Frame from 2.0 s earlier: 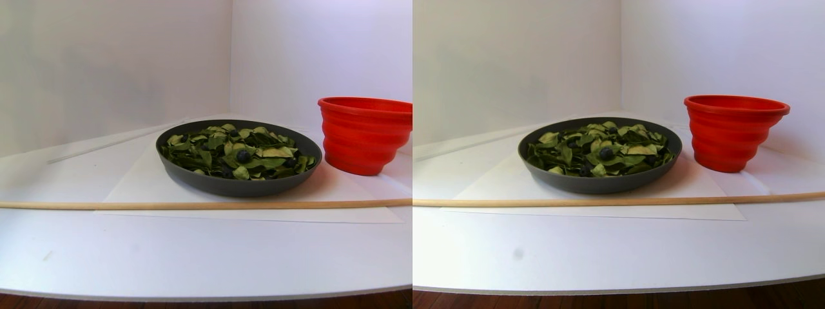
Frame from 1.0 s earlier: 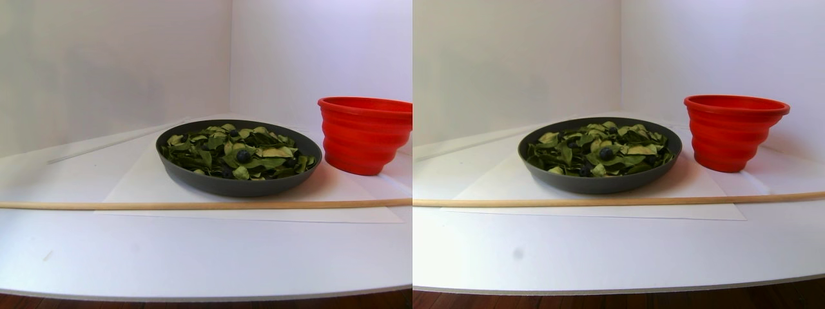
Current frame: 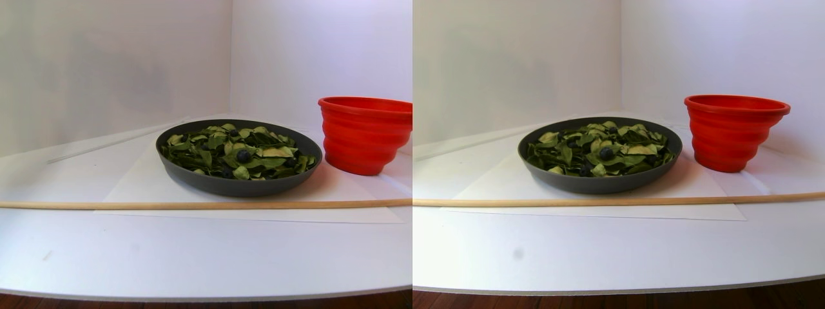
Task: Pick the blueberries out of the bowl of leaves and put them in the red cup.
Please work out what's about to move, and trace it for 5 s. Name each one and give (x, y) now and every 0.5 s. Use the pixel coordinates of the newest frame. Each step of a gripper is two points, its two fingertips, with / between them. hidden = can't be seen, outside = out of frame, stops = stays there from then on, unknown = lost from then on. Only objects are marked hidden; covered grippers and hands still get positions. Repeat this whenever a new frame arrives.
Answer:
gripper: outside outside outside outside outside outside (244, 32)/(275, 24) (239, 60)/(270, 54) (240, 82)/(269, 79) (240, 101)/(268, 99) (235, 120)/(264, 119)

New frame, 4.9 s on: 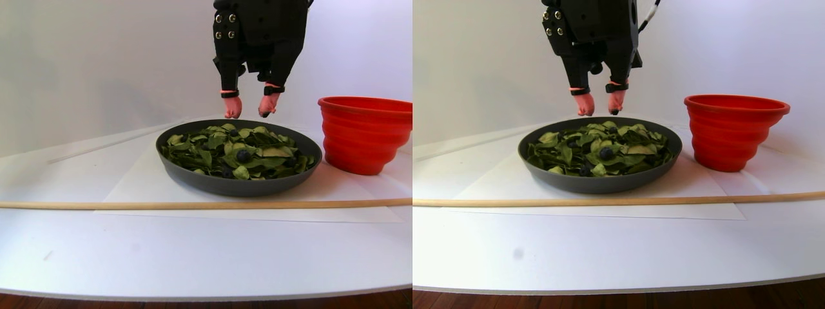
large blueberry: (244, 156) (244, 156) (244, 156) (244, 156) (244, 156) (244, 156) (244, 156) (245, 158) (245, 154) (246, 146) (246, 138)
gripper: (235, 117)/(264, 116) (236, 133)/(264, 132) (234, 140)/(263, 139) (231, 145)/(261, 144) (229, 150)/(259, 149) (229, 154)/(258, 152) (229, 157)/(256, 156) (232, 160)/(256, 159) (234, 157)/(256, 156) (234, 149)/(256, 148) (235, 142)/(256, 141)

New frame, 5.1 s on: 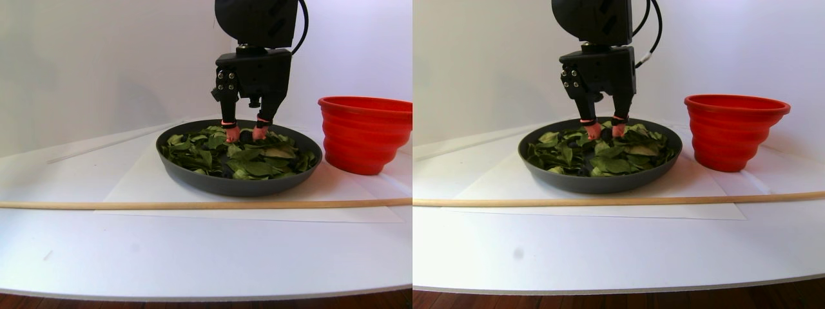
large blueberry: (246, 136) (261, 122) (275, 107) (290, 93) (317, 72) (336, 64) (350, 70) (360, 73) hidden hidden hidden
gripper: (235, 140)/(256, 139) (249, 127)/(272, 124) (263, 113)/(287, 109) (277, 99)/(302, 94) (303, 80)/(329, 73) (322, 72)/(348, 64) (337, 78)/(362, 69) (342, 83)/(370, 73) (334, 84)/(364, 74) (326, 86)/(358, 76) (311, 88)/(341, 80)

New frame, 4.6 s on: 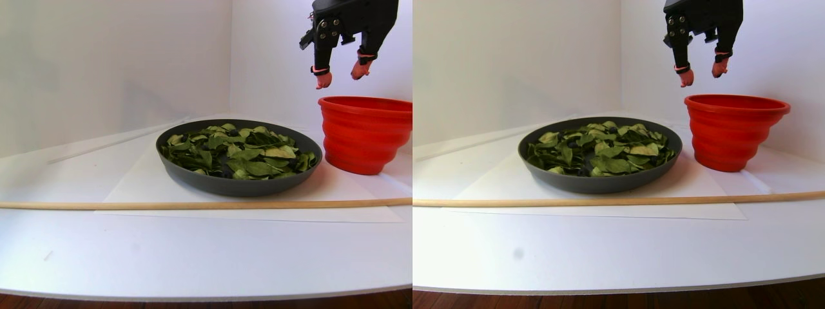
gripper: (325, 86)/(357, 76) (308, 88)/(337, 81) (295, 92)/(321, 87) (287, 98)/(313, 95) (280, 105)/(305, 104) (275, 114)/(299, 113) (273, 122)/(297, 122) (273, 127)/(297, 127) (273, 131)/(297, 132) stops

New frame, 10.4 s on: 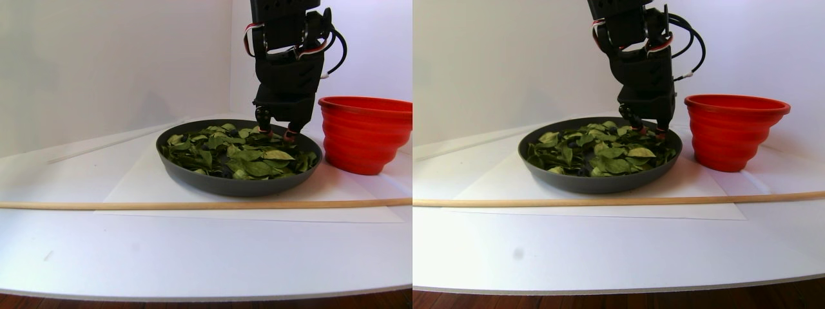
small blueberry: (276, 138) (277, 139) (277, 139) (277, 139) (277, 139) (277, 136) (277, 130) (277, 122) (277, 113) (277, 106) (287, 93)
gripper: (266, 136)/(289, 140) (267, 136)/(289, 142) (267, 136)/(287, 142) (267, 136)/(287, 142) (267, 138)/(287, 142) (267, 135)/(287, 138) (268, 130)/(286, 131) (269, 123)/(286, 122) (269, 114)/(285, 113) (269, 107)/(285, 104) (280, 94)/(295, 90)

